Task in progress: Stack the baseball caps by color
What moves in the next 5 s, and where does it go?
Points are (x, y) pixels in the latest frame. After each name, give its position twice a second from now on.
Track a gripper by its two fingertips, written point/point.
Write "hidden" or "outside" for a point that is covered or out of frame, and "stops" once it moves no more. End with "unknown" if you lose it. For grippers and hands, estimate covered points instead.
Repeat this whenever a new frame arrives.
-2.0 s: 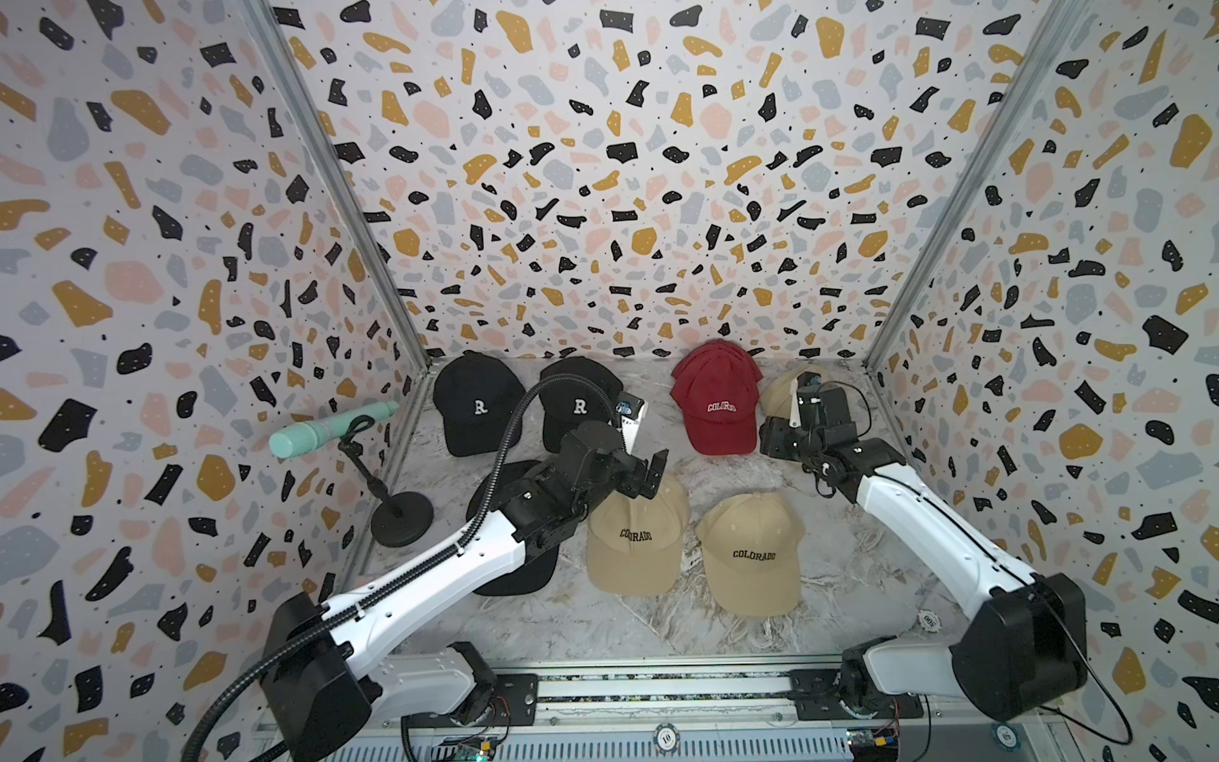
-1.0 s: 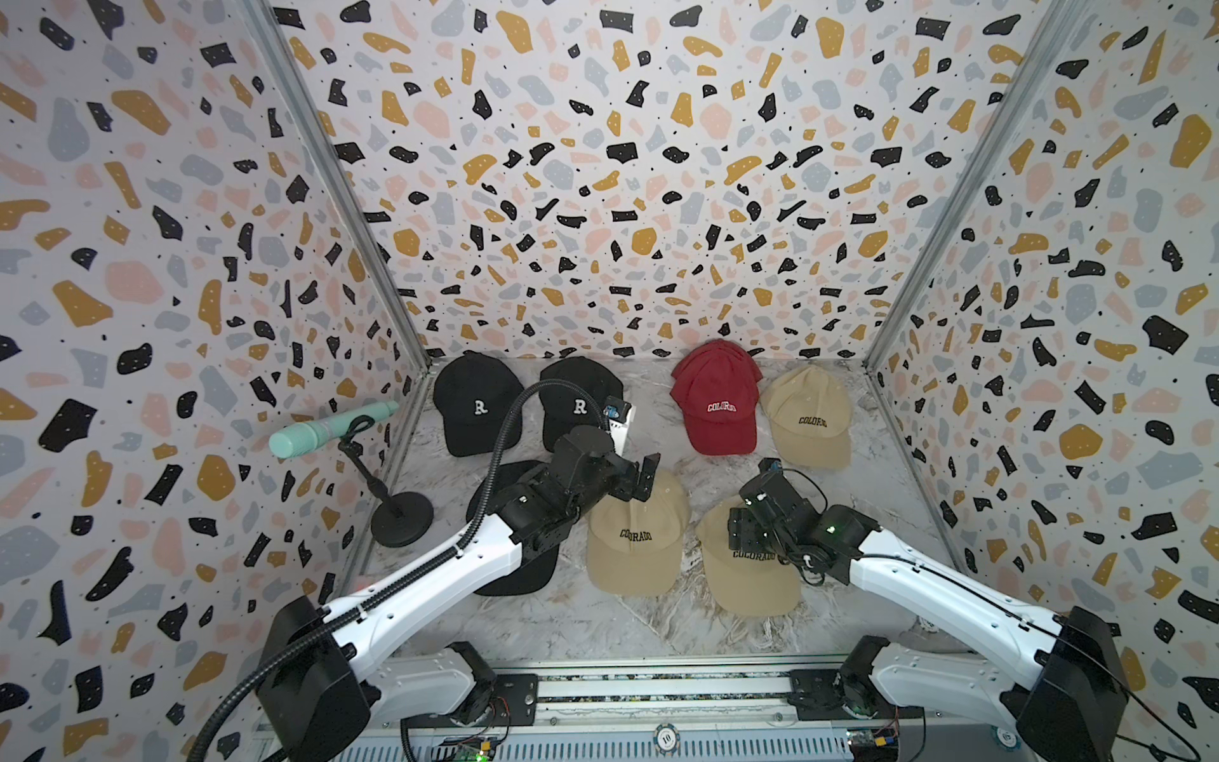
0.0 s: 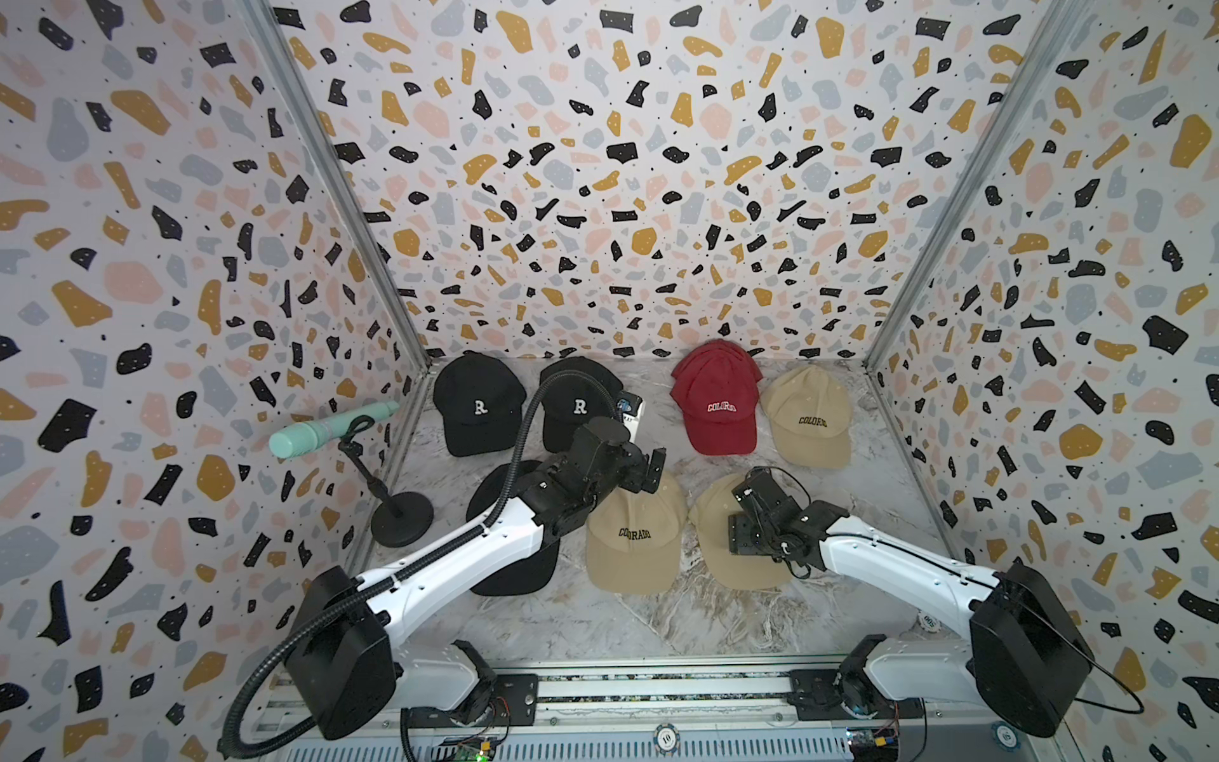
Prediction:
tan Colorado cap: (745, 531) (743, 529) (740, 527) (747, 513) (770, 486) (810, 444) (816, 425) stops
robot's left gripper: (614, 433)/(663, 452) (617, 428)/(666, 447) (608, 424)/(658, 442) (603, 423)/(653, 439) (610, 421)/(660, 438) (634, 398)/(683, 416) (648, 383)/(696, 402) (650, 385)/(697, 404) (648, 386)/(696, 404) (637, 397)/(685, 414) (632, 403)/(680, 420)
robot's right gripper: (733, 533)/(770, 534) (723, 490)/(773, 491) (724, 500)/(752, 498) (738, 503)/(740, 502) (766, 463)/(768, 463) (816, 424)/(818, 424) (824, 402)/(826, 402) (819, 403)/(820, 403) (816, 406)/(818, 406) (819, 404)/(822, 404) (820, 388)/(826, 388)

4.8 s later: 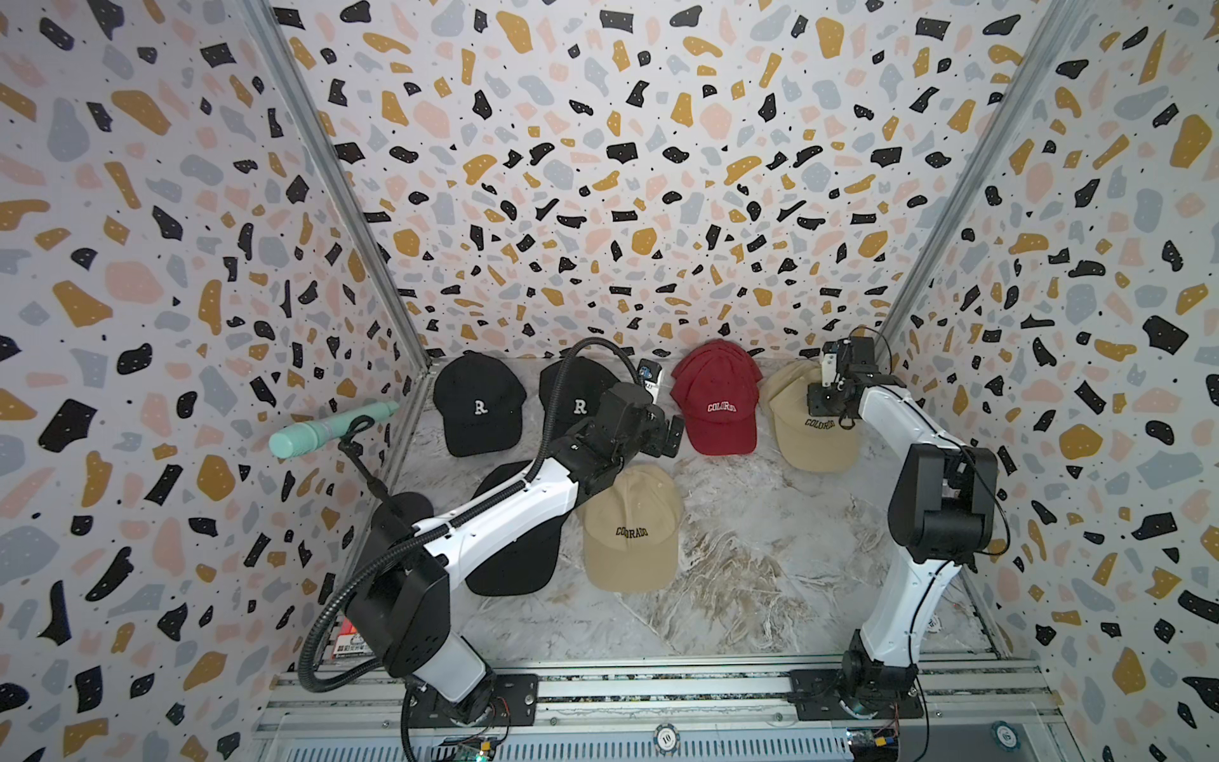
robot's left gripper: (633, 403)/(681, 419) (629, 402)/(677, 418) (628, 398)/(677, 414) (624, 396)/(674, 413) (602, 407)/(653, 423) (567, 432)/(621, 445) (540, 461)/(595, 467) (530, 483)/(583, 486) (522, 493)/(576, 495) (516, 491)/(571, 494) (525, 481)/(580, 487)
robot's right gripper: (819, 402)/(824, 402) (815, 400)/(820, 400) (811, 411)/(824, 410) (803, 413)/(826, 411) (802, 389)/(849, 389) (737, 420)/(780, 413) (667, 461)/(700, 450) (626, 513)/(653, 502) (616, 523)/(641, 514) (619, 515)/(631, 512) (634, 514)/(636, 514)

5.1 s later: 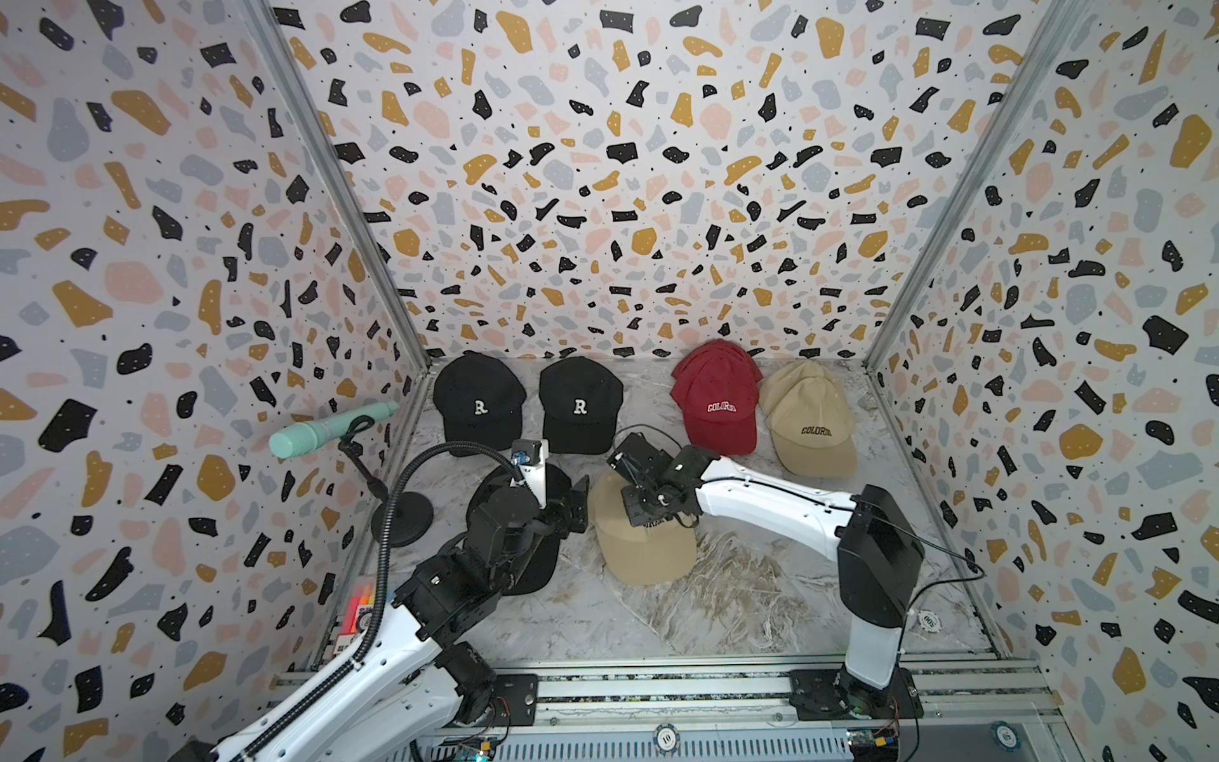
tan Colorado cap: (642, 522) (735, 474) (817, 461) (825, 446) (835, 437) (855, 429) (859, 430) (849, 434) (841, 432) (843, 426) (844, 416)
robot's left gripper: (530, 471)/(586, 478) (568, 438)/(622, 448) (618, 411)/(668, 424) (627, 401)/(677, 413) (624, 398)/(674, 412) (624, 386)/(674, 402) (624, 383)/(673, 401) (621, 379)/(670, 396) stops
robot's right gripper: (645, 503)/(646, 502) (740, 458)/(743, 457) (822, 450)/(824, 449) (826, 434)/(828, 433) (846, 423)/(848, 423) (859, 415)/(861, 415) (867, 421)/(869, 420) (854, 424)/(856, 424) (846, 426)/(848, 425) (849, 419)/(851, 419) (849, 403)/(851, 403)

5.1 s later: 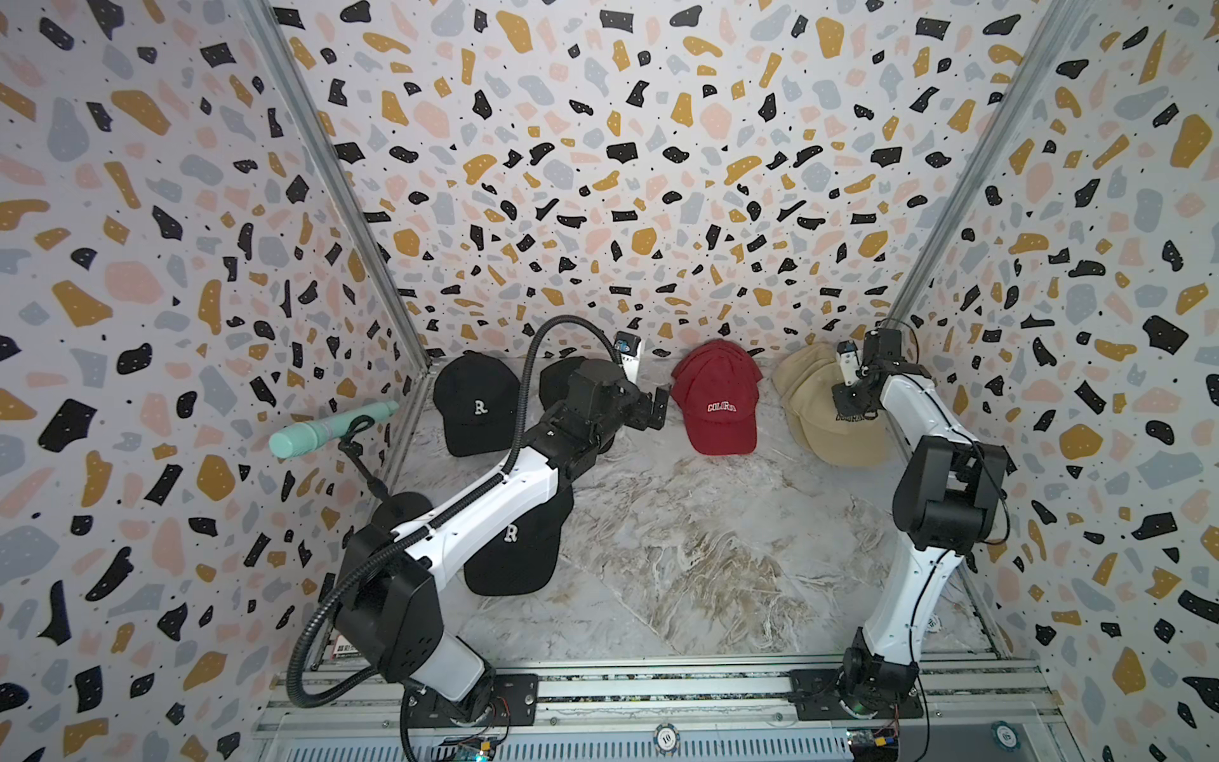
robot's left gripper: (620, 373)/(669, 388) (616, 372)/(666, 386) (614, 373)/(664, 387) (601, 381)/(652, 395) (562, 414)/(616, 424) (546, 424)/(602, 429) (565, 389)/(615, 393) (562, 380)/(602, 381) (562, 387)/(595, 388) (570, 397)/(592, 398) (583, 397)/(584, 397)
robot's right gripper: (848, 403)/(849, 403) (837, 412)/(841, 411) (827, 419)/(845, 416) (830, 387)/(877, 383) (779, 433)/(824, 432) (703, 383)/(747, 377) (683, 393)/(726, 387) (702, 395)/(748, 391) (713, 408)/(760, 407) (719, 414)/(766, 413) (738, 422)/(787, 425)

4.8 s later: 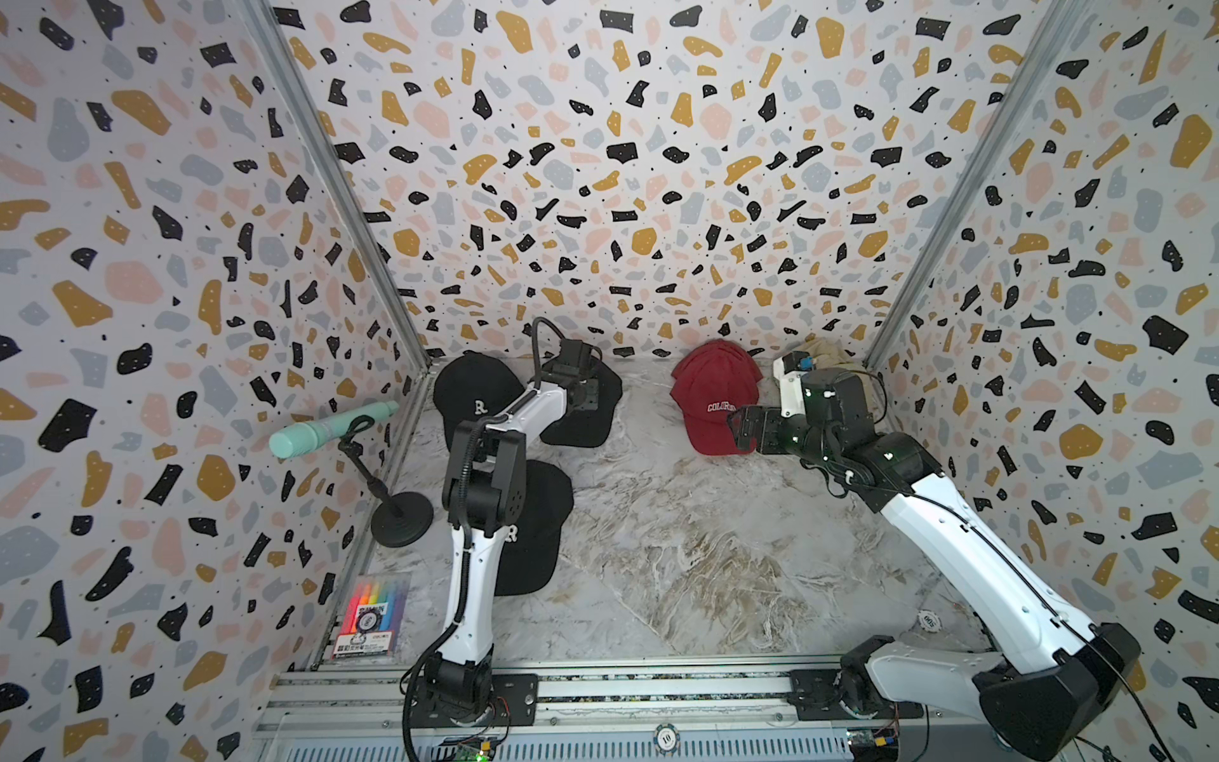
black cap with white R: (579, 400) (585, 406) (609, 413) stops
black cap with white R: (516, 528) (516, 528) (516, 528) (516, 528) (516, 528) (516, 528) (516, 528) (517, 525) (526, 493) (562, 463) (592, 450)
robot's left gripper: (581, 396)/(583, 396) (583, 402)/(584, 402) (614, 406)/(615, 406) (603, 415)/(621, 411) (580, 412)/(608, 407) (504, 488)/(545, 486) (490, 506)/(528, 499) (508, 511)/(519, 509) (513, 480)/(515, 480) (546, 441)/(547, 441) (583, 435)/(585, 434)
robot's right gripper: (730, 417)/(778, 419) (744, 428)/(793, 432) (745, 438)/(793, 441) (750, 443)/(797, 446) (734, 451)/(780, 450) (691, 440)/(730, 433) (677, 439)/(715, 429) (678, 438)/(717, 429) (665, 449)/(703, 439) (677, 443)/(718, 434) (707, 432)/(749, 428)

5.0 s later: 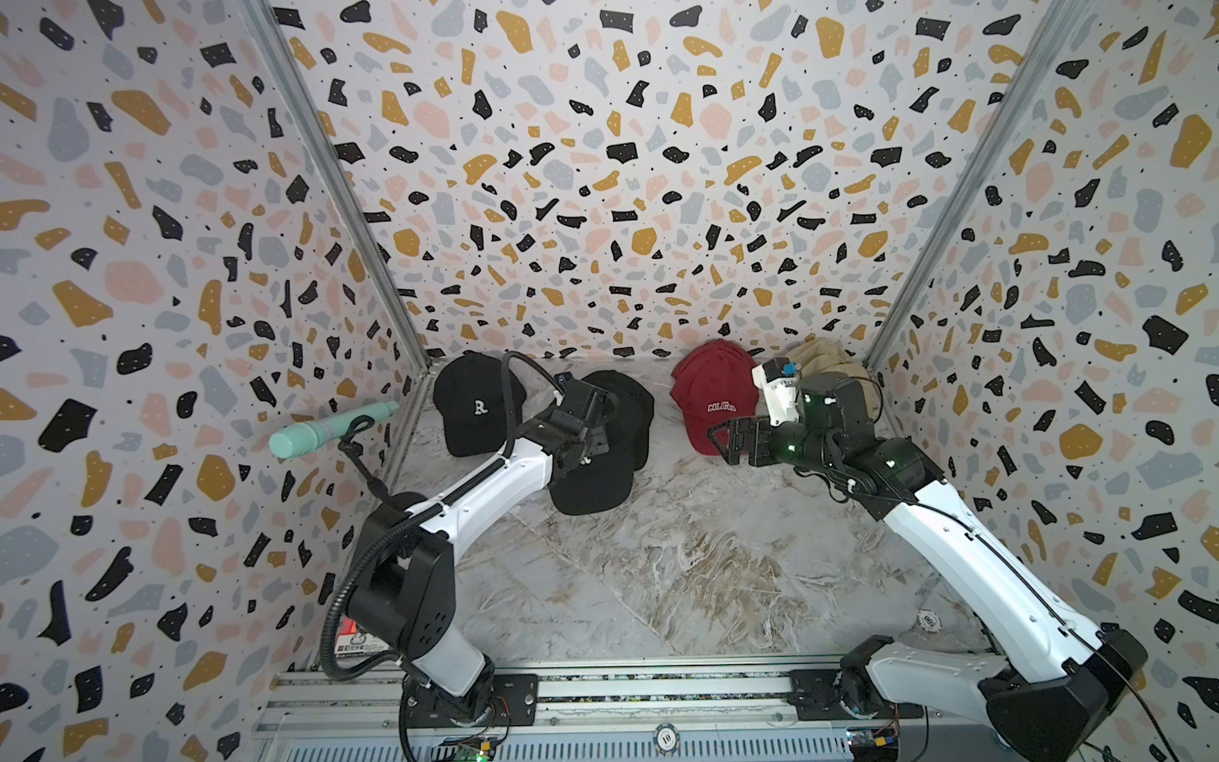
black cap with white R: (592, 450) (605, 443) (613, 440) (613, 441) (613, 438) (613, 435) (615, 425) stops
robot's left gripper: (583, 435)/(585, 434) (606, 428)/(607, 428) (612, 425)/(613, 425) (616, 429)/(618, 429) (611, 434)/(621, 433) (607, 432)/(620, 430) (612, 423)/(627, 421) (605, 422)/(637, 420) (581, 386)/(628, 382) (490, 413)/(540, 402) (459, 413)/(505, 402)
robot's right gripper: (707, 432)/(749, 428) (726, 429)/(770, 427) (733, 427)/(776, 427) (737, 426)/(781, 428) (741, 430)/(786, 435) (743, 431)/(787, 437) (744, 431)/(788, 438) (744, 426)/(788, 434) (725, 413)/(767, 418) (684, 403)/(724, 403) (673, 402)/(711, 400)

